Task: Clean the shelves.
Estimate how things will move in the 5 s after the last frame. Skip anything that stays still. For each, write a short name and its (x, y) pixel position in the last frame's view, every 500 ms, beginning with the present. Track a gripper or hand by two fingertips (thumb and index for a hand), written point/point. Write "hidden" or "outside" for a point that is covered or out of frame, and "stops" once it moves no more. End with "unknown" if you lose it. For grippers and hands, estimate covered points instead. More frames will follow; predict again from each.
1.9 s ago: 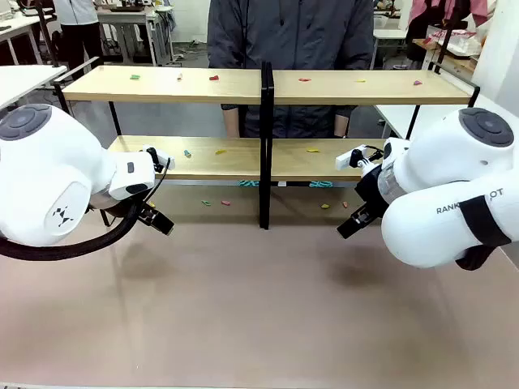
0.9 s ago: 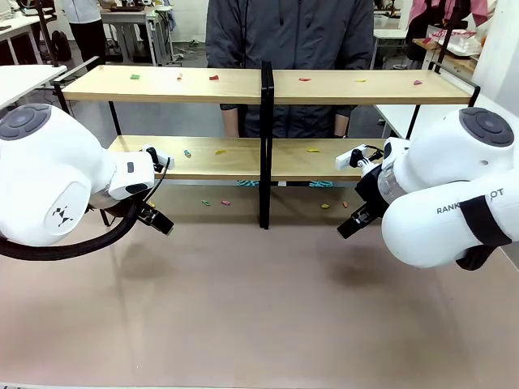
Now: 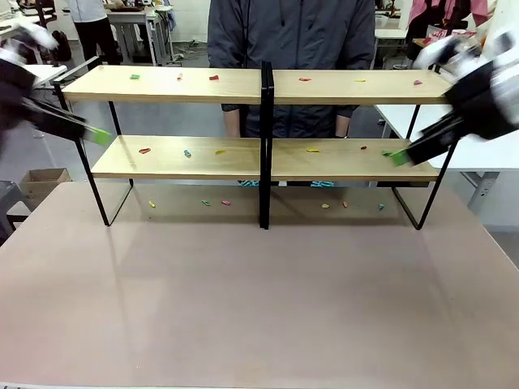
turquoise duster with flat handle: (250, 182) (251, 182) (281, 180) (283, 95) (285, 10) hidden hidden (242, 2) (221, 2) (198, 8) (196, 24)
hand on the left: (242, 160)/(238, 170) (243, 160)/(238, 170) (268, 149)/(263, 160) (278, 75)/(282, 84) (289, 0)/(301, 8) outside outside (232, 0)/(247, 3) (230, 5)/(246, 7) (229, 13)/(245, 13) (227, 18)/(240, 16)
robot's left gripper: (107, 143)/(86, 127) outside outside outside outside (6, 110)/outside (11, 112)/outside (14, 115)/outside (16, 117)/(3, 100) stops
robot's right gripper: (416, 143)/(388, 162) outside/(517, 104) outside outside/(514, 110) outside outside outside outside/(509, 74) outside/(495, 84) outside/(489, 87) outside/(490, 87)

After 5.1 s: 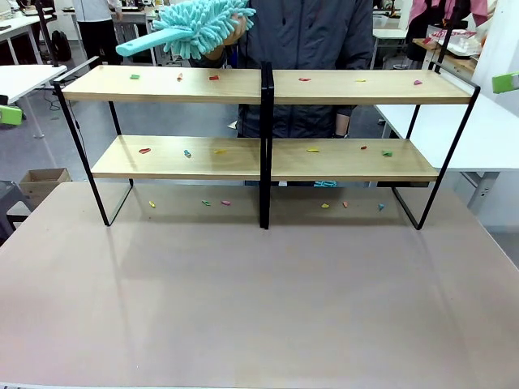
turquoise duster with flat handle: (195, 27) (196, 26) (198, 24) (199, 23) (200, 23) (200, 23) (203, 23) (185, 21) (138, 17) (91, 13) (53, 10)
hand on the left: (227, 19)/(238, 16) (228, 18)/(239, 16) (229, 16)/(240, 13) (230, 16)/(241, 13) (230, 15)/(241, 12) (231, 15)/(241, 13) (233, 15)/(243, 12) (235, 36)/(243, 33) (236, 86)/(240, 87) (237, 136)/(236, 141) (239, 177)/(235, 185)
hand on the right: (332, 160)/(337, 169) (332, 160)/(337, 169) (332, 160)/(337, 169) (332, 160)/(337, 169) (332, 160)/(337, 169) (332, 160)/(337, 169) (332, 160)/(337, 169) (332, 163)/(336, 171) (330, 170)/(336, 177) (328, 177)/(335, 182) (329, 183)/(337, 186)
robot's left gripper: (16, 119)/(3, 102) (31, 105)/(28, 106) outside/(104, 38) (120, 10)/(135, 70) (151, 7)/(157, 62) (183, 18)/(181, 62) (186, 22)/(185, 55) (184, 34)/(184, 42) (115, 21)/(118, 30) (62, 19)/(66, 28) (62, 19)/(66, 28)

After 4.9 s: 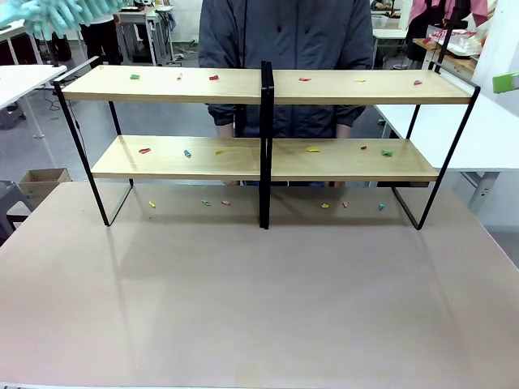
turquoise duster with flat handle: (53, 10) (53, 10) (61, 15) (61, 19) (61, 24) (62, 28) (65, 29) (69, 30) (71, 31) (93, 50) (81, 177)
turquoise fluffy duster: hidden hidden (253, 180) (270, 121) (288, 61) (301, 16) (298, 29) (295, 42) (296, 51) (307, 51) (334, 52)
red paper scrap: (305, 79) (305, 79) (305, 79) (305, 79) (305, 79) (305, 79) (306, 79) (307, 79) (311, 79) (324, 80) (354, 82)
hand on the left: (238, 177)/(234, 185) (243, 177)/(238, 185) (247, 164)/(242, 175) (257, 109)/(256, 122) (267, 54)/(270, 69) (277, 11)/(282, 26) (285, 13)/(291, 25) (292, 16)/(299, 24) (300, 17)/(307, 23) (307, 17)/(314, 22) (322, 18)/(330, 23)
hand on the right: (327, 183)/(335, 186) (338, 182)/(345, 186) (328, 177)/(331, 186) (332, 173)/(335, 182) (336, 168)/(339, 177) (339, 164)/(342, 174) outside outside outside outside outside
robot's left gripper: (62, 19)/(66, 28) (62, 19)/(66, 28) outside outside outside outside outside/(4, 70) outside/(6, 71) outside/(6, 71) outside outside

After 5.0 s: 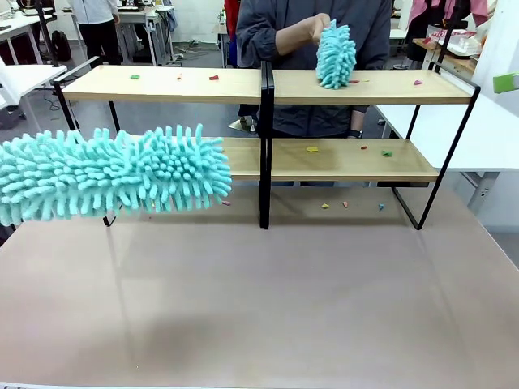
turquoise duster with flat handle: (81, 177) (102, 176) (168, 184) (166, 179) (173, 167) (197, 156) (195, 165) (127, 162) (124, 170) (121, 177) (118, 185)
turquoise fluffy duster: (334, 52) (360, 53) (384, 54) (409, 54) (418, 51) (422, 28) (399, 66) (253, 177) (249, 177) (245, 178) (241, 178)
red paper scrap: (354, 82) (383, 82) (406, 83) hidden hidden hidden hidden hidden hidden hidden hidden
yellow paper scrap: (363, 80) (379, 79) hidden hidden hidden (435, 201) stops
pink paper scrap: (418, 83) (418, 83) (418, 83) hidden hidden (429, 228) stops
red paper scrap: hidden hidden (144, 151) (144, 151) (144, 151) hidden hidden hidden hidden hidden (65, 224)
blue paper scrap: hidden hidden (187, 153) hidden hidden hidden hidden hidden hidden hidden (99, 216)
yellow paper scrap: hidden hidden (220, 152) hidden hidden hidden hidden hidden hidden hidden (89, 220)
hand on the left: (322, 18)/(330, 23) (339, 19)/(348, 27) (355, 20)/(366, 29) (372, 20)/(384, 30) (375, 20)/(387, 30) (369, 19)/(380, 23) (339, 64)/(342, 73) (255, 147)/(251, 156) (249, 148)/(244, 158) (242, 150)/(238, 160) (236, 152)/(231, 161)
robot's left gripper: outside outside (122, 194)/(121, 198) (118, 200)/(117, 204) (118, 185)/(116, 189) (176, 183)/(173, 186) (175, 195)/(171, 197) (113, 196)/(107, 198) (84, 189)/(77, 190) (102, 196)/(96, 197) (82, 209)/(78, 211)

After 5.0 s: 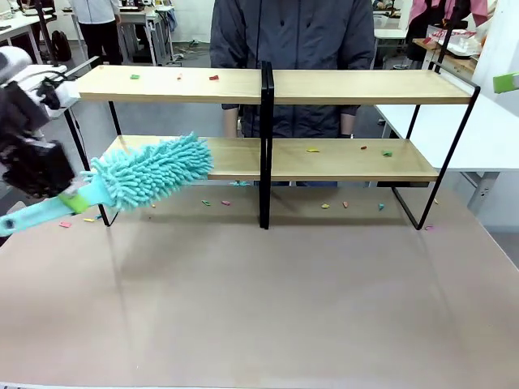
turquoise duster with flat handle: (118, 185) (52, 75) (12, 10) hidden hidden hidden (114, 185) (134, 229) (261, 229) (277, 202) (291, 196)
turquoise fluffy duster: (241, 178) (261, 175) (273, 174) (275, 176) (277, 178) (333, 181) (383, 179) (350, 160) hidden hidden hidden
yellow paper scrap: (325, 206) (325, 206) (325, 206) (325, 206) (325, 206) (371, 203) (416, 199) stops
red and white paper scrap: (345, 204) (345, 204) (345, 204) (345, 204) (345, 204) (388, 204) (432, 204) stops
blue paper scrap: (381, 207) (381, 207) (381, 207) (381, 207) (381, 207) (403, 205) (426, 203) stops
hand on the left: (236, 152)/(231, 161) (251, 137)/(246, 149) (267, 129)/(260, 140) (285, 132)/(275, 138) (304, 135)/(289, 136) (338, 135)/(327, 138) (362, 135)/(355, 140) (327, 130)/(321, 138) (254, 143)/(249, 152) (240, 152)/(235, 160) outside
hand on the right: outside outside outside outside (355, 158)/(358, 169) outside outside (357, 160)/(360, 170) outside (334, 175)/(341, 183) (335, 182)/(342, 185)
robot's left gripper: (82, 209)/(78, 211) outside outside outside outside outside outside outside (219, 272)/(213, 272) (257, 236)/(251, 238) (270, 237)/(263, 238)

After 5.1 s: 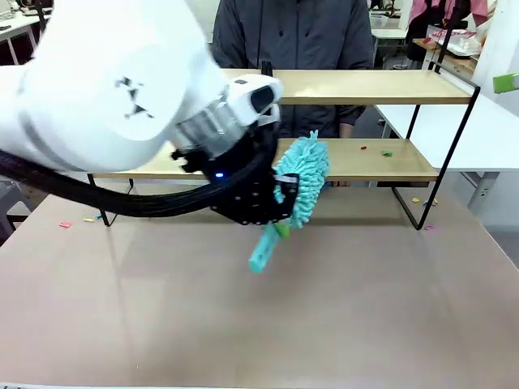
turquoise duster with flat handle: (294, 194) (300, 180) (307, 166) (324, 162) (349, 164) (379, 167) (433, 172) (442, 164) (431, 169) (388, 207) (270, 152)
turquoise fluffy duster: hidden hidden hidden hidden hidden (149, 180) (149, 172) (184, 174) (185, 178) (133, 167) hidden
small red paper scrap: (363, 148) (363, 148) (363, 148) hidden hidden hidden (433, 224) stops
green paper scrap: (387, 153) (387, 153) (387, 153) hidden hidden hidden hidden (405, 220) (405, 220) hidden (405, 220)
yellow paper scrap: hidden hidden (152, 204) hidden hidden hidden (96, 199) stops
green paper scrap: hidden hidden (206, 203) hidden hidden hidden (126, 197) (126, 197) (126, 197) hidden hidden
pink paper scrap: hidden hidden (226, 203) hidden hidden hidden (124, 199) (124, 199) (124, 199) (103, 199) (103, 199)
hand on the left: outside outside outside outside outside (180, 132)/(170, 134) outside outside (201, 133)/(193, 136) (178, 123)/(167, 128) (234, 128)/(226, 134)
robot's left gripper: (281, 235)/(274, 236) (301, 212)/(294, 214) (316, 192)/(309, 193) (336, 192)/(330, 194) (360, 197)/(353, 199) (384, 202)/(377, 203) (448, 200)/(440, 203) (459, 188)/(452, 192) (443, 190)/(435, 194) (370, 226)/(361, 229) (223, 183)/(218, 187)

